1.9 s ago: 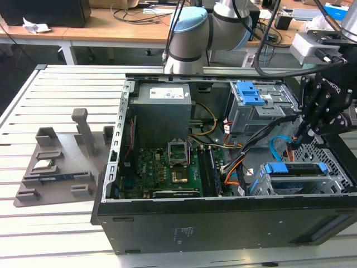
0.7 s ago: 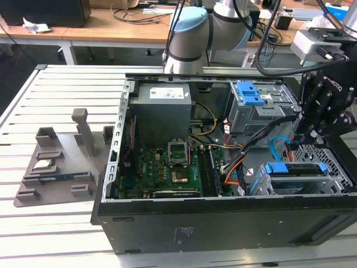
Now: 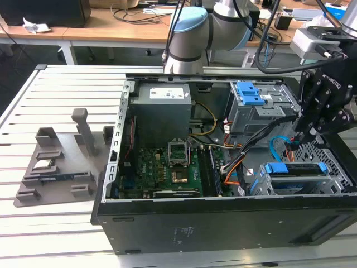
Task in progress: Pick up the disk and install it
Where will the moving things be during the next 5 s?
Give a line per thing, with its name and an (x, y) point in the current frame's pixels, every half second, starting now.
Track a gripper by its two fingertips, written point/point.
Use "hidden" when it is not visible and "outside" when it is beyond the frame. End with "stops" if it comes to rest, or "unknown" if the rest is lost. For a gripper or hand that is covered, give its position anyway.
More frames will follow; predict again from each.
multicolored SATA power cable: (291, 151) (291, 151) (291, 152) (293, 153) (295, 154) (297, 155) (299, 156) stops
black robot gripper: (289, 144)/(293, 148) (289, 145)/(293, 149) (290, 147)/(295, 151) (293, 151)/(298, 155) (297, 155)/(301, 159) (300, 159)/(304, 163) (303, 163)/(307, 167) stops

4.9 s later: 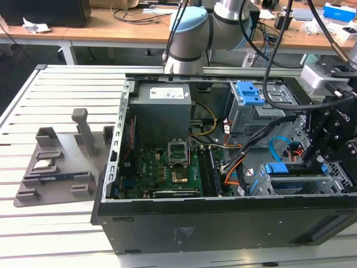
black robot gripper: (304, 166)/(308, 170) (307, 158)/(311, 161) (310, 151)/(315, 154) (315, 145)/(320, 147) (315, 145)/(320, 147) (314, 143)/(320, 148) (312, 138)/(322, 148) (305, 136)/(314, 146) (291, 137)/(300, 147) (287, 141)/(295, 152) (287, 146)/(294, 153)

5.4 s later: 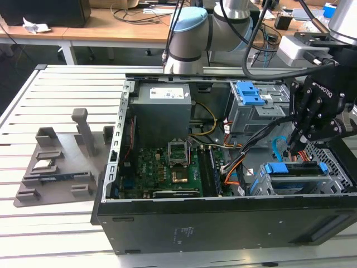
black robot gripper: (288, 150)/(293, 154) (290, 154)/(295, 159) (292, 159)/(297, 163) (293, 161)/(298, 165) (294, 162)/(298, 166) (294, 163)/(298, 168) (294, 164)/(298, 168) (296, 156)/(301, 161) (302, 137)/(307, 141) (304, 133)/(309, 137) (305, 131)/(311, 135)

